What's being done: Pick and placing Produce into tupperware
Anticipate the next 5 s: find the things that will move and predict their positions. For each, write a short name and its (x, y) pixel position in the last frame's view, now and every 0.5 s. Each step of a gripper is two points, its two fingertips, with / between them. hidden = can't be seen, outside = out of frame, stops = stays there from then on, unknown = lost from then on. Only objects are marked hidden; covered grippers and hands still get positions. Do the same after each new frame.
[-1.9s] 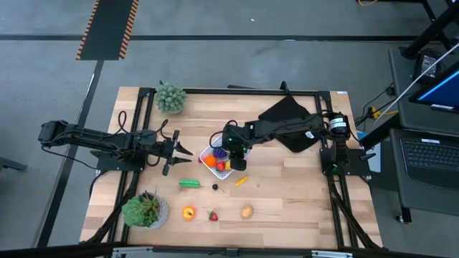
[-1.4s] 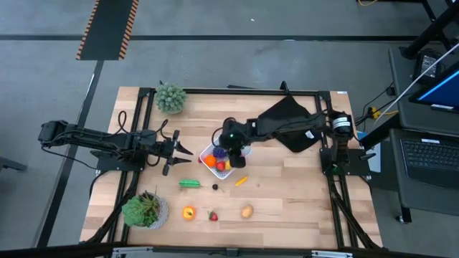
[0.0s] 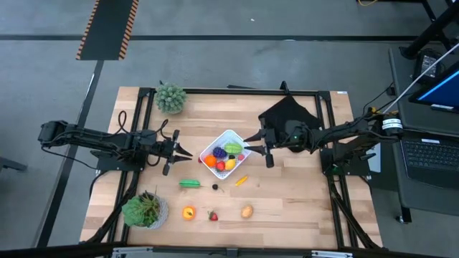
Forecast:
robot's left gripper: (193, 157)/(192, 159) (193, 156)/(193, 157) (194, 151)/(194, 152) (195, 146)/(195, 148) (194, 149)/(194, 154) (194, 148)/(195, 156) (191, 150)/(192, 158) (193, 156)/(193, 164) (197, 156)/(197, 164) (203, 155)/(202, 163) (204, 155)/(204, 163)

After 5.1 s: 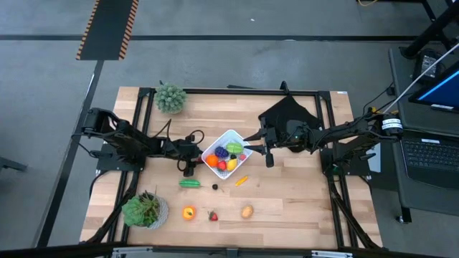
small dark red berry: (199, 160) (199, 160) (198, 160) (196, 160) (195, 154) (194, 149) (205, 146) (215, 144) (220, 146) (221, 151) (220, 156)
robot's left gripper: (204, 155)/(204, 163) (204, 157)/(203, 163) (203, 160)/(203, 163) (199, 159)/(199, 163) (198, 152)/(198, 156) (199, 148)/(199, 151) (209, 145)/(208, 148) (222, 144)/(221, 148) (223, 144)/(222, 148) (226, 152)/(224, 155) (226, 154)/(224, 157)
robot's right gripper: (244, 147)/(243, 141) (244, 147)/(243, 141) (244, 147)/(243, 141) (244, 147)/(243, 141) (244, 147)/(243, 141) (244, 147)/(243, 141) (244, 147)/(244, 141) (251, 146)/(251, 141) (261, 147)/(260, 141) stops

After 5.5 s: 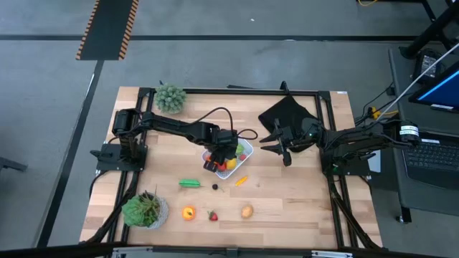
robot's left gripper: (226, 154)/(224, 159) (230, 153)/(228, 157) (226, 154)/(224, 157) (209, 145)/(209, 147) (202, 155)/(202, 155) stops
robot's right gripper: (261, 148)/(260, 142) (261, 148)/(260, 142) (262, 158)/(260, 153) (262, 163)/(260, 157) (258, 168)/(256, 162) (260, 176)/(259, 170) (256, 181)/(255, 175) (256, 184)/(255, 179) (251, 178)/(250, 169) (248, 178)/(246, 169) (246, 182)/(244, 173)

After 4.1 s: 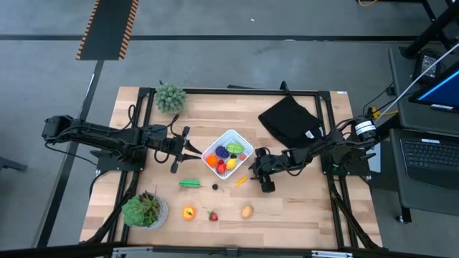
yellow toy corn cob: (242, 181) (241, 181) (241, 182) (241, 183) (241, 183) (240, 183) (239, 179) (245, 158) (249, 147) (242, 139) (230, 138)
robot's right gripper: (251, 178)/(249, 169) (247, 179)/(245, 170) (246, 182)/(244, 174) (248, 188)/(246, 182) (247, 185)/(246, 183) (246, 184)/(246, 184) (244, 180)/(244, 180) (249, 160)/(249, 160) (255, 150)/(255, 150) (246, 142)/(246, 142) (227, 140)/(227, 140)

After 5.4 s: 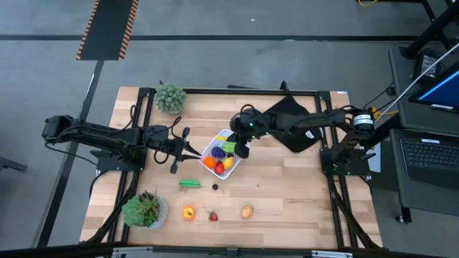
robot's left gripper: (202, 156)/(201, 158) (202, 155)/(201, 159) (202, 155)/(200, 160) (202, 155)/(200, 160) (201, 156)/(200, 160) (201, 157)/(200, 159) (199, 159)/(199, 160) (201, 154)/(200, 156) (202, 150)/(200, 160) (202, 153)/(199, 167) (201, 161)/(199, 176)
robot's right gripper: (227, 141)/(227, 141) (232, 144)/(232, 144) (232, 139)/(232, 139) (232, 141)/(232, 141) (230, 141)/(231, 139) (230, 140)/(230, 138) (238, 151)/(238, 149) (243, 154)/(243, 152) (243, 154)/(243, 152) (244, 158)/(244, 156) (246, 166)/(246, 164)

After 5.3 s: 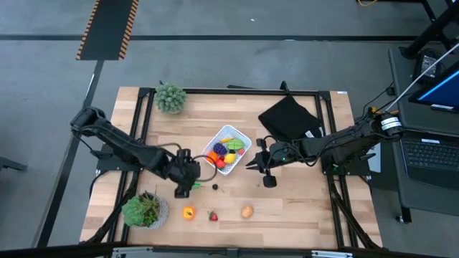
green toy pea pod: (189, 183) (189, 183) (189, 183) (189, 183) (189, 183) (189, 183) (189, 183) (191, 181) (193, 173) (195, 166) (201, 153)
robot's left gripper: (194, 169)/(194, 183) (189, 182)/(189, 196) (190, 183)/(190, 198) (188, 178)/(189, 192) (188, 178)/(190, 191) (188, 174)/(190, 187) (189, 178)/(190, 186) (190, 180)/(191, 186) (192, 180)/(193, 185) (198, 162)/(198, 168) (211, 150)/(211, 156)
robot's right gripper: (247, 169)/(246, 167) (247, 171)/(247, 169) (247, 171)/(247, 169) (247, 171)/(247, 169) (247, 171)/(247, 169) (247, 171)/(247, 169) (247, 171)/(247, 169) (247, 171)/(247, 169) (247, 170)/(247, 168) (255, 166)/(255, 164) (264, 164)/(264, 162)

